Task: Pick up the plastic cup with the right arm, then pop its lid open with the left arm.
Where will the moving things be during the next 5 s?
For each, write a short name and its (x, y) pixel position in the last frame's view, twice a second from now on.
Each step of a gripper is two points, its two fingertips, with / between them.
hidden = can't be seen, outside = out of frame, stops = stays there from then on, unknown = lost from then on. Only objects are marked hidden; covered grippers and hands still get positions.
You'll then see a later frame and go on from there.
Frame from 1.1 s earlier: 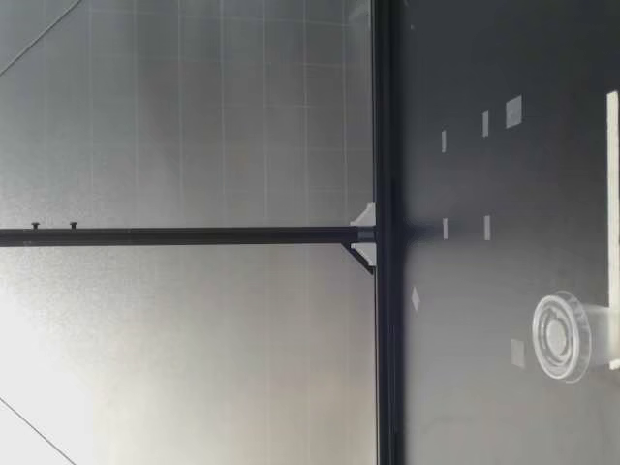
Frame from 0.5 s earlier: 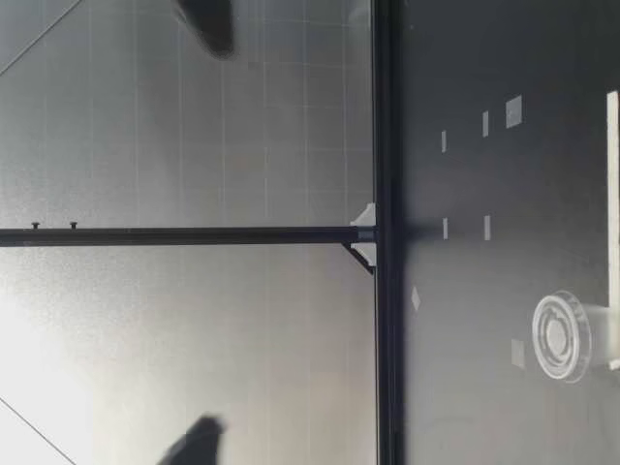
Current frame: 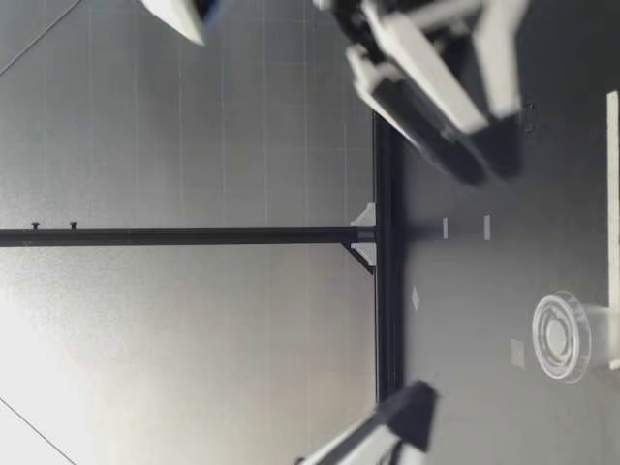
translucent plastic cup: (578, 336) (578, 336) (578, 336) (578, 339) (576, 346) (575, 351) (574, 356) (456, 270) (294, 247) (248, 300) (290, 303)
clear plastic lid: (560, 336) (560, 336) (560, 336) (561, 343) (562, 361) (564, 372) (566, 375) (443, 288) (273, 266) (226, 317) (262, 309)
right gripper: (508, 176)/(475, 182) (585, 248)/(545, 242) (610, 299)/(568, 285) (618, 324)/(576, 306) (618, 334)/(577, 314) (617, 342)/(578, 323) (613, 351)/(578, 332) (498, 264)/(466, 253) (346, 245)/(313, 240) (299, 305)/(268, 295) (342, 315)/(311, 304)
left gripper: (419, 382)/(432, 389) (498, 372)/(511, 383) (513, 357)/(527, 368) (532, 355)/(546, 366) (541, 365)/(556, 378) (546, 372)/(563, 385) (546, 374)/(563, 386) (416, 359)/(432, 363) (246, 403)/(321, 392) (209, 374)/(306, 361) (193, 364)/(299, 349)

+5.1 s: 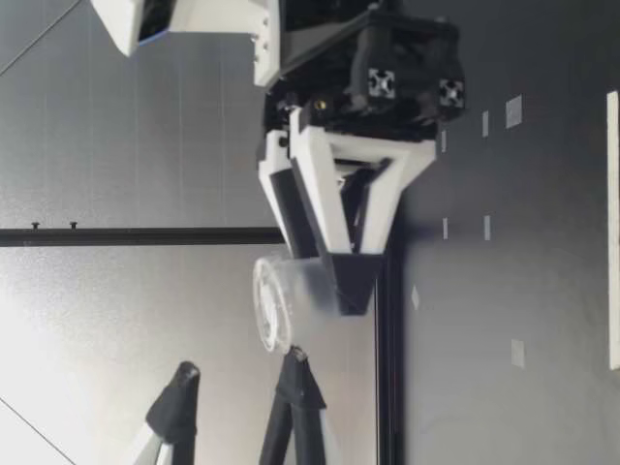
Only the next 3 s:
translucent plastic cup: (301, 300) (328, 249) (217, 214) (202, 211) (217, 215) stops
right gripper: (354, 314)/(323, 303) (386, 257)/(356, 250) (263, 224)/(261, 229) (246, 221)/(249, 228) (263, 224)/(263, 231) stops
left gripper: (189, 364)/(296, 349) (187, 394)/(270, 367) (245, 377)/(269, 373) (265, 366)/(276, 369) (274, 360)/(285, 363) stops

